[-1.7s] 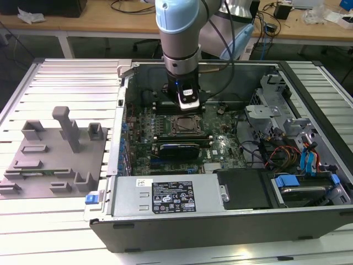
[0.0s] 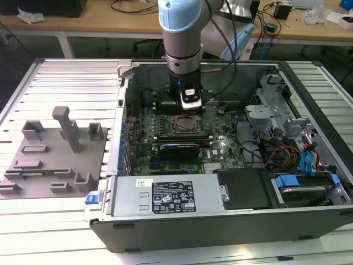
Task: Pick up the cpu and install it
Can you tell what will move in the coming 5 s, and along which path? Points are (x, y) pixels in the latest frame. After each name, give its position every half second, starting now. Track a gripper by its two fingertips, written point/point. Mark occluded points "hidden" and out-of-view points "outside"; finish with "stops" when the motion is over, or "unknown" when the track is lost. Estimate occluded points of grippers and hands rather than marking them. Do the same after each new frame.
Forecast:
gripper: (188, 113)/(188, 112) (188, 111)/(188, 111) (187, 111)/(187, 111) (185, 111)/(185, 111) (185, 111)/(185, 111) (185, 110)/(185, 110) (186, 105)/(185, 105) (185, 105)/(185, 105) (185, 107)/(185, 107) stops

